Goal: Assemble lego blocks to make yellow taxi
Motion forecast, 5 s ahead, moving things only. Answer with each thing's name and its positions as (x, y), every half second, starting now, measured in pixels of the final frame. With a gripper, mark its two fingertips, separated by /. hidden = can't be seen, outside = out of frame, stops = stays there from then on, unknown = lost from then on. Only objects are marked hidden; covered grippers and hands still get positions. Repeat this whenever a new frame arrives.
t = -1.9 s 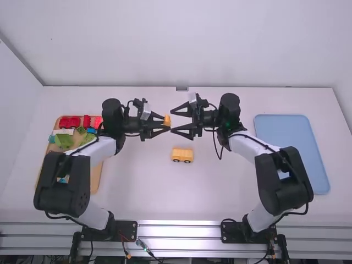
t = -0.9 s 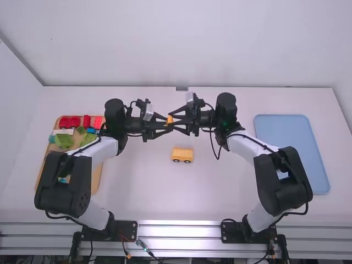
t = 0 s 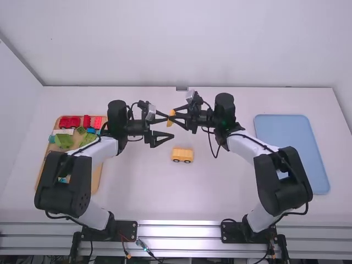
yellow lego block: (171, 118) (202, 138) (215, 152) (214, 154) (209, 154) (206, 154) (206, 154) (206, 154) (206, 154) (206, 154) (203, 153)
robot's left gripper: (171, 118)/(174, 136) (153, 112)/(167, 124) (150, 111)/(165, 122) (149, 111)/(165, 122) (149, 111)/(165, 122) (163, 124)/(169, 144) (175, 133)/(175, 155) (179, 136)/(180, 157) (179, 137)/(180, 158) (179, 142)/(179, 162) (184, 146)/(183, 163)
robot's right gripper: (170, 117)/(172, 112) (197, 134)/(201, 131) (210, 153)/(213, 147) (204, 156)/(205, 149) (202, 159)/(205, 140) (205, 154)/(210, 134) (204, 163)/(209, 144) (206, 159)/(208, 147) (203, 158)/(204, 151) (203, 157)/(204, 151) (200, 157)/(201, 151)

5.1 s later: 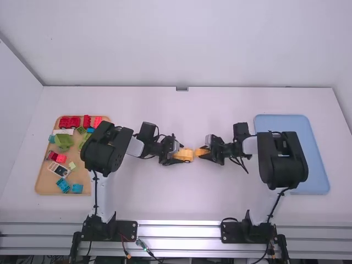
yellow lego block: (202, 152) (190, 149) (186, 149) (186, 150) (184, 149) stops
robot's right gripper: (199, 156)/(199, 150) (187, 153)/(188, 146) (181, 153)/(182, 147) (181, 154)/(181, 148) (179, 152)/(180, 146) (178, 152)/(178, 146) (178, 152)/(179, 146) (177, 154)/(178, 145) (177, 154)/(178, 145) (177, 154)/(178, 145) (183, 151)/(183, 140)

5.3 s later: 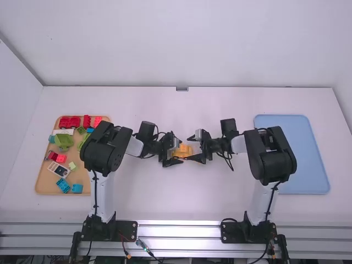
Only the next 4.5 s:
yellow lego block: (183, 148) (184, 146) (186, 144) (216, 131) (268, 131) (281, 151) hidden hidden hidden hidden
yellow lego car base with wheels: (182, 152) (184, 150) (185, 148) (216, 134) (268, 134) (282, 154) hidden hidden hidden (281, 163)
robot's left gripper: (182, 142)/(183, 162) (172, 134)/(175, 155) (156, 124)/(162, 145) (154, 120)/(160, 141) (151, 115)/(159, 136) (151, 114)/(159, 135) (141, 102)/(156, 118) (120, 96)/(145, 108) (99, 104)/(125, 109) (96, 125)/(112, 126)
robot's right gripper: (187, 157)/(187, 140) (177, 159)/(179, 140) (176, 155)/(178, 145) (209, 138)/(213, 130) (273, 135)/(285, 133) (274, 148)/(291, 149) (266, 137)/(290, 138) (239, 115)/(266, 106) (243, 112)/(270, 104) (259, 120)/(278, 120)

